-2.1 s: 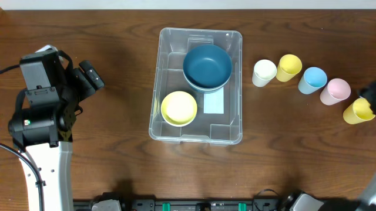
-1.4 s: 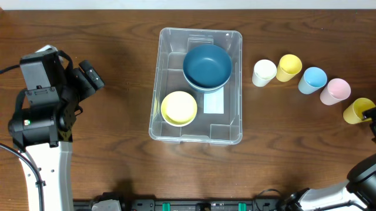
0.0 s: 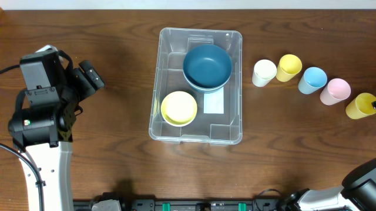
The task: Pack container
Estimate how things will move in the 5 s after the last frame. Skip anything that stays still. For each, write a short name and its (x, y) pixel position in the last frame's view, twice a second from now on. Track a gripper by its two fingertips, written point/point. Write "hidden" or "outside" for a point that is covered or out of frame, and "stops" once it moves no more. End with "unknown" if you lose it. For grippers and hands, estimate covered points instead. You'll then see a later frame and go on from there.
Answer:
yellow cup: (361, 106) (360, 108) (353, 89) (301, 75) (213, 98) (214, 103) (208, 102) stops
pink cup: (335, 91) (335, 91) (335, 91) (335, 91) (335, 91) (335, 91) (335, 91) (335, 91) (335, 91) (338, 95) (341, 100)
robot's right gripper: outside (369, 115)/(373, 122) outside (267, 67)/(267, 67) (224, 101)/(224, 101) (224, 104)/(224, 104) (213, 105)/(222, 103) (269, 57)/(289, 62) (351, 75)/(368, 90) (335, 97)/(345, 107) (353, 108)/(353, 108)

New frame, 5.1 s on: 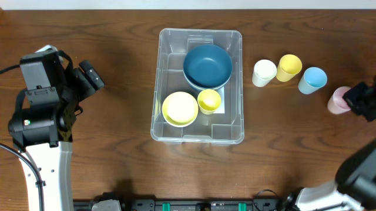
pink cup: (341, 100) (283, 93) (207, 97) (208, 99) stops
light blue cup: (313, 80) (313, 80) (313, 80) (313, 80) (313, 80) (313, 80) (314, 83) (317, 85) (268, 91) (220, 97) (211, 98)
robot's right gripper: (356, 105)/(356, 105) (258, 74)/(258, 74) (217, 95)/(217, 95) (221, 94)/(221, 94) (234, 75)/(254, 74) (331, 67)/(349, 80) (315, 82)/(323, 88) (329, 91)/(329, 91) (258, 71)/(258, 71) (217, 97)/(217, 97) (210, 93)/(231, 88)

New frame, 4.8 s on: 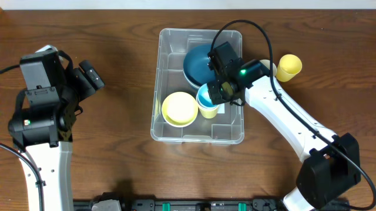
yellow cup: (289, 67) (289, 67) (289, 67) (288, 67) (287, 68) (247, 64) (213, 95) stops
white cup: (264, 73) hidden (264, 73) (264, 73) (264, 73) (264, 73) hidden (264, 73) (264, 73) (262, 74) (247, 64)
robot's right gripper: (214, 96)/(222, 95) (260, 52)/(284, 55) (302, 56)/(321, 66) (292, 70)/(300, 74) (310, 68)/(310, 68) (242, 68)/(242, 68) (217, 94)/(230, 92) (254, 58)/(272, 61) (267, 63)/(282, 68) (269, 78)/(269, 78) (258, 54)/(258, 54)

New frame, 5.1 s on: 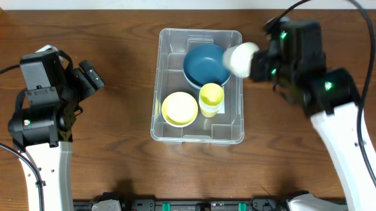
white cup: (241, 60) (213, 90) (211, 95) stops
robot's left gripper: (62, 86)/(92, 69) (62, 86)/(92, 69) (62, 86)/(92, 69) (62, 86)/(92, 69) (62, 86)/(92, 69) (62, 86)/(92, 69) (62, 86)/(92, 69) (62, 86)/(92, 69) (62, 86)/(92, 69) (60, 89)/(91, 73) (79, 121)/(111, 113)
robot's right gripper: (245, 58)/(245, 58) (220, 88)/(221, 88) (221, 68)/(254, 61) (233, 64)/(270, 57) (269, 66)/(314, 63) (310, 85)/(352, 95) (289, 122)/(320, 132) (285, 125)/(313, 135) stops

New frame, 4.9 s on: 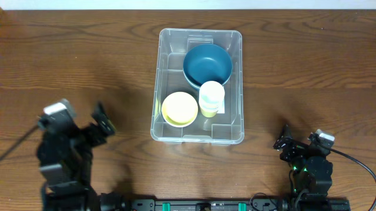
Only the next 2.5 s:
robot's left gripper: (67, 113)/(100, 102) (103, 131)/(132, 129) (106, 133)/(134, 131) stops

